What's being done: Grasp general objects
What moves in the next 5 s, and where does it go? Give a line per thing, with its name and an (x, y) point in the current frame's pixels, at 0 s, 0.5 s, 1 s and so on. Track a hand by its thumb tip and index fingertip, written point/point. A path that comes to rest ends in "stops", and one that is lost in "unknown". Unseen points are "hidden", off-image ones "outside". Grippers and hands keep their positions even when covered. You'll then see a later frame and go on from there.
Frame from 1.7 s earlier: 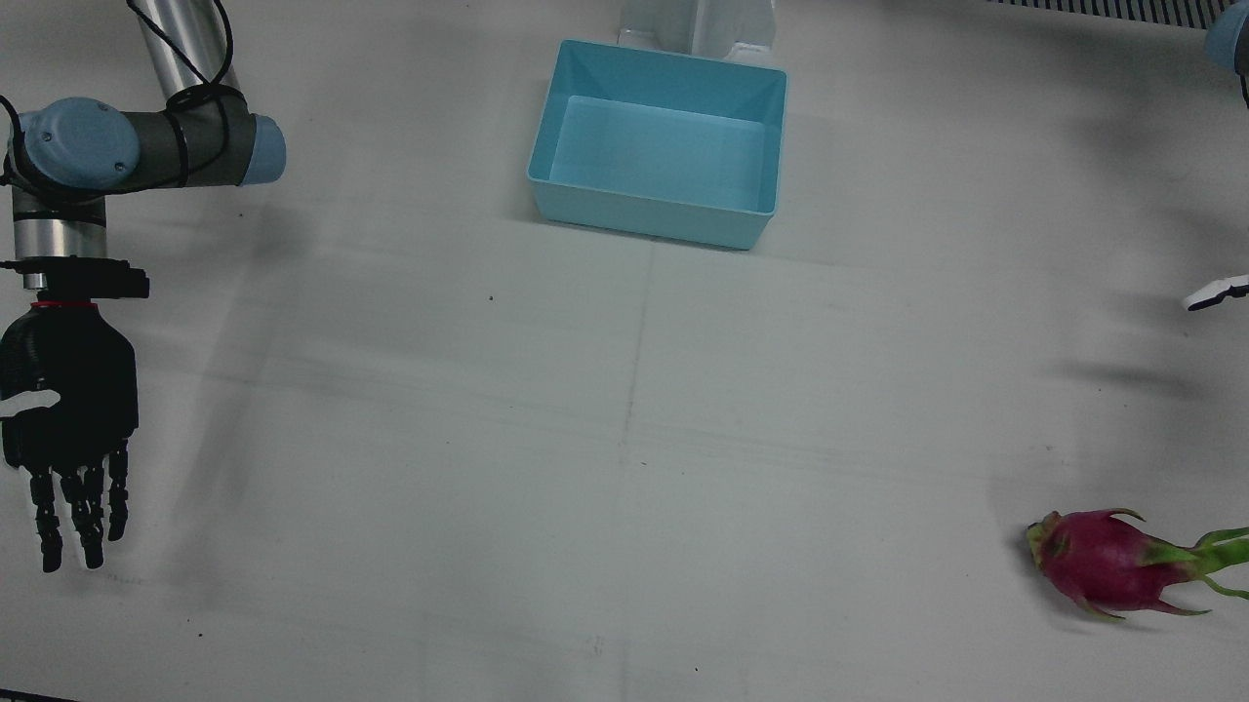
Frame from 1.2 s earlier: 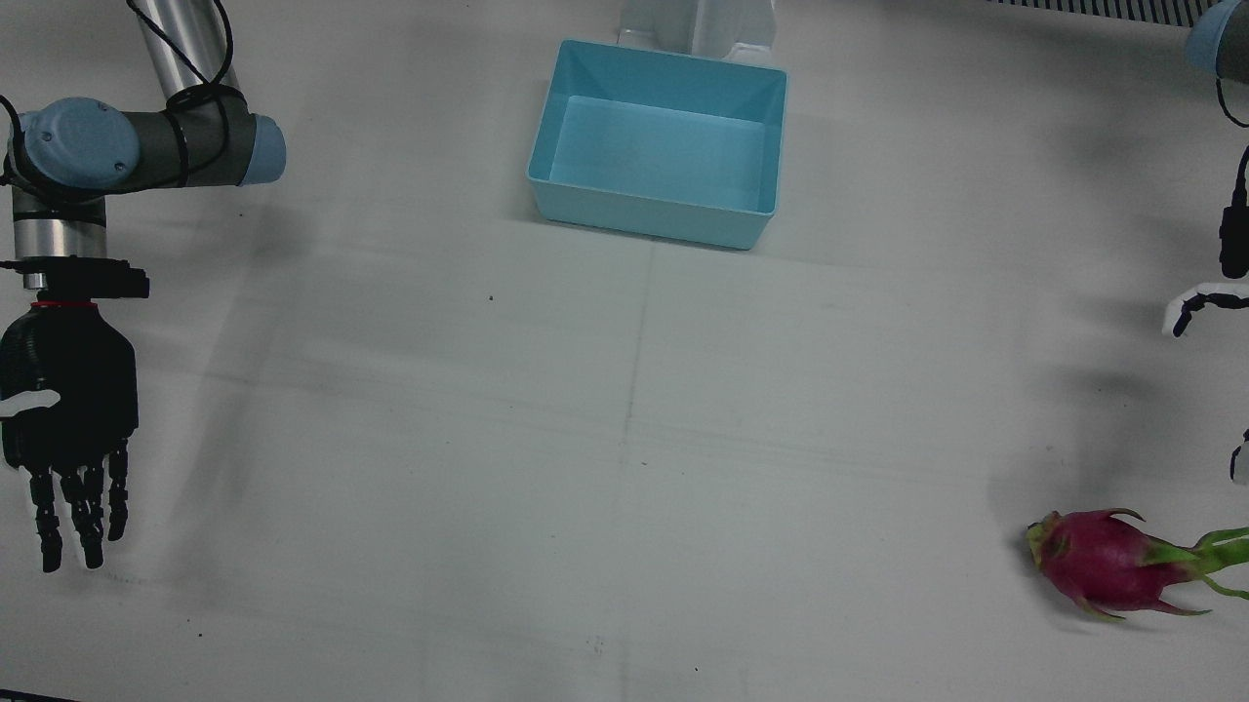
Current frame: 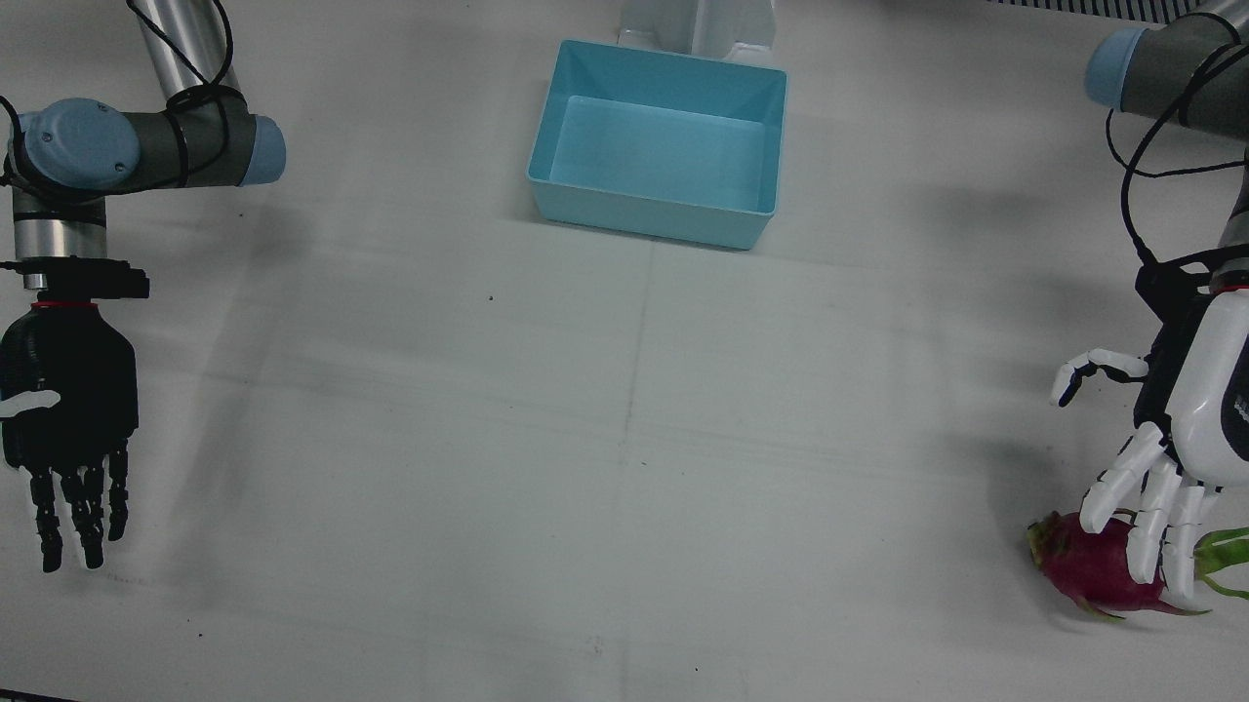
right robot hand: (1058, 402)/(1089, 526) (1045, 378)/(1124, 569) (1019, 384)/(1090, 586) (988, 399)/(1037, 595) (983, 414)/(1022, 607) (992, 428)/(1033, 620) (995, 440)/(1036, 630) (1001, 452)/(1045, 641) (1009, 463)/(1058, 651) (1024, 487)/(1055, 646) (1038, 512)/(1053, 642)

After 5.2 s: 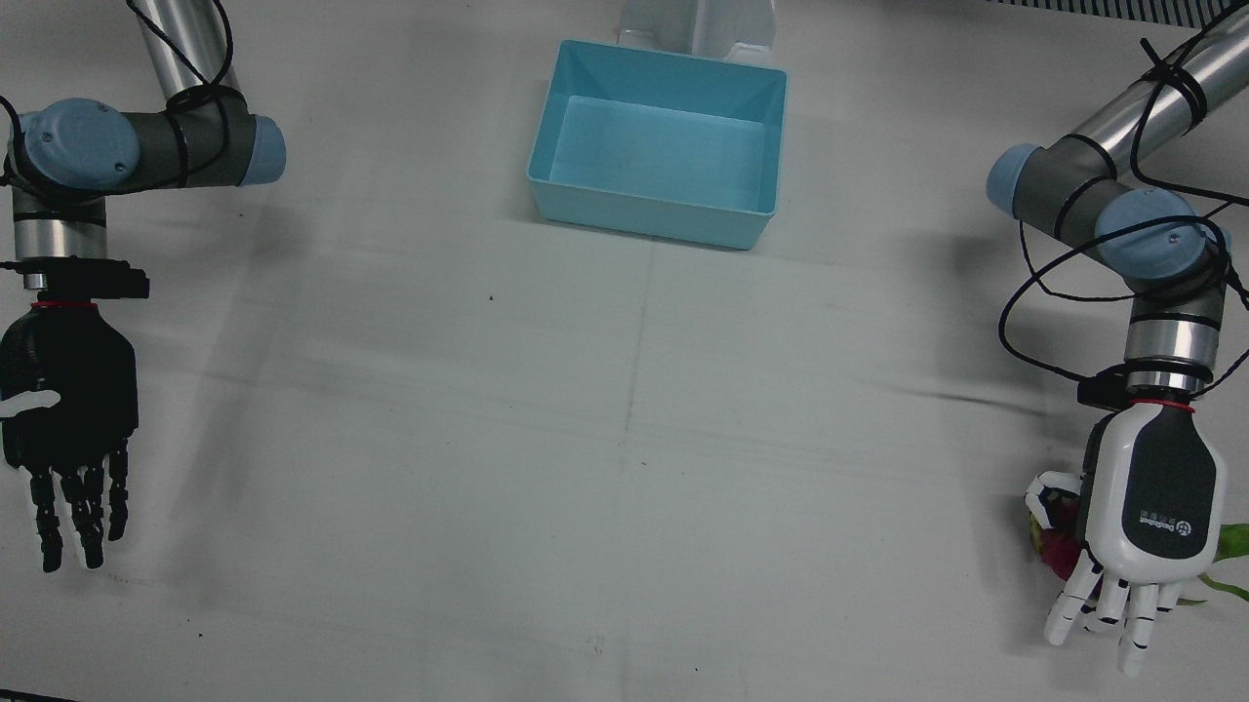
pink dragon fruit: (1118, 550) (1117, 550) (1115, 550) (1122, 555) (1143, 568) (1154, 575) (1154, 575) (1155, 575) (1154, 569) (1152, 561) (1150, 554)
right robot hand: (1044, 523)/(1052, 640) (1031, 491)/(1053, 637) (1018, 460)/(1053, 635) (1023, 453)/(1059, 637) (1063, 494)/(1075, 648) (1081, 517)/(1085, 655) (1078, 520)/(1090, 658) (1074, 524)/(1094, 661) (1079, 521)/(1089, 632) (1085, 516)/(1081, 597) (1091, 511)/(1074, 562)

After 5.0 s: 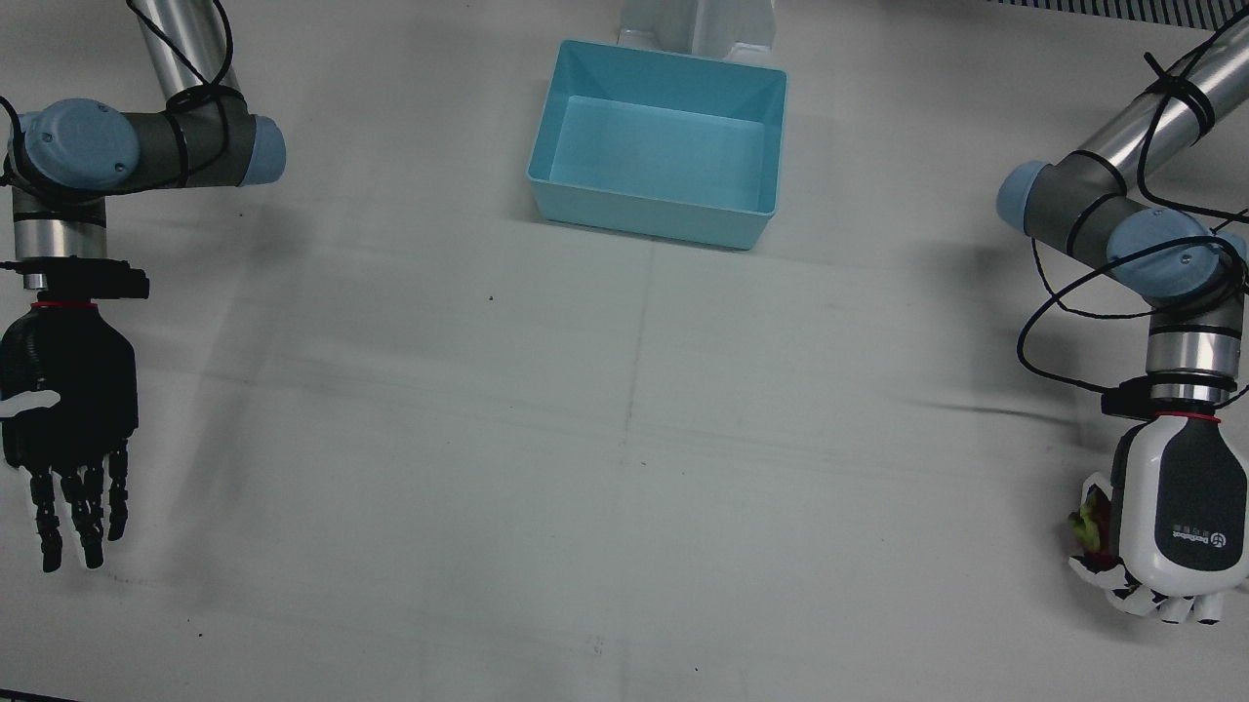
pink dragon fruit: (1149, 554) (1124, 523) (1100, 492) (1045, 445) (938, 361) (844, 262) (750, 164) (705, 86) (682, 48) (662, 18) hidden
right robot hand: (1091, 511)/(1073, 562) (1067, 474)/(1048, 526) (1042, 438)/(1023, 491) (997, 385)/(971, 435) (917, 297)/(874, 334) (848, 201)/(794, 224) (778, 105)/(713, 114) (739, 29)/(666, 29) (715, 10)/(638, 8) (693, 0)/(613, 0) (688, 0)/(584, 0)

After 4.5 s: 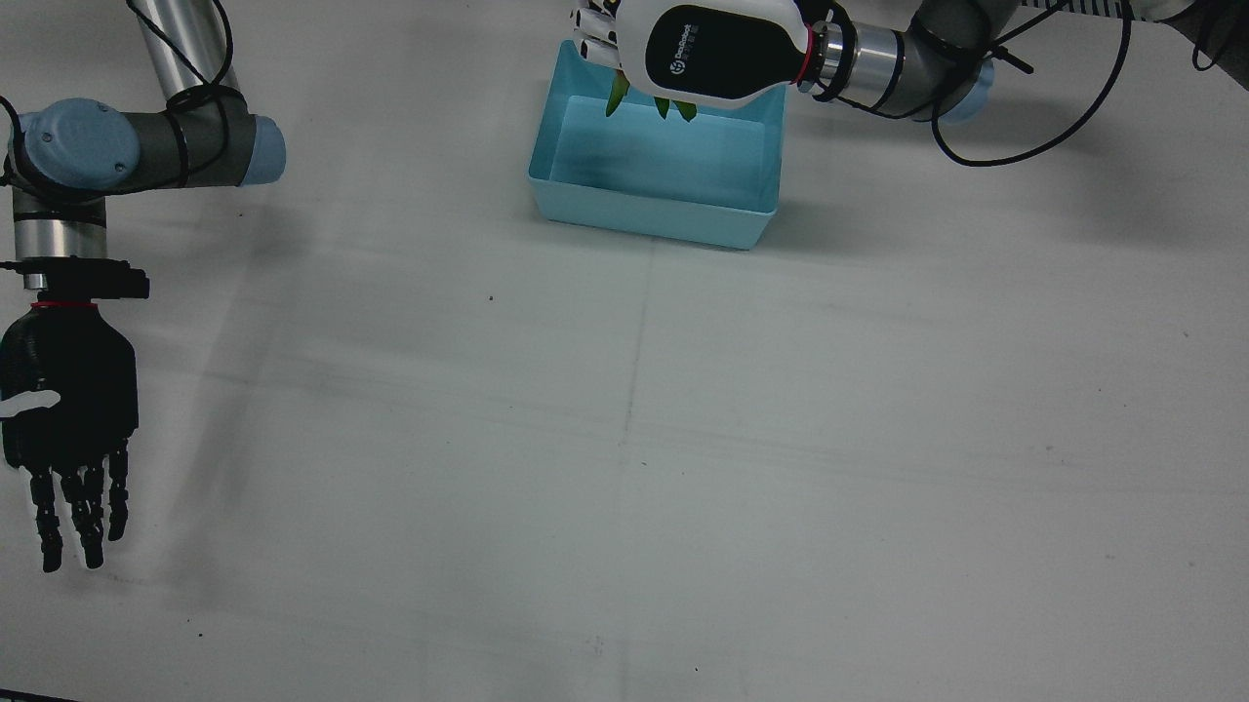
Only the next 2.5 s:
pink dragon fruit: (662, 18) hidden hidden hidden hidden (638, 150)
right robot hand: (693, 0)/(613, 0) (688, 0)/(584, 0) (684, 0)/(554, 0) (679, 0)/(525, 0) stops

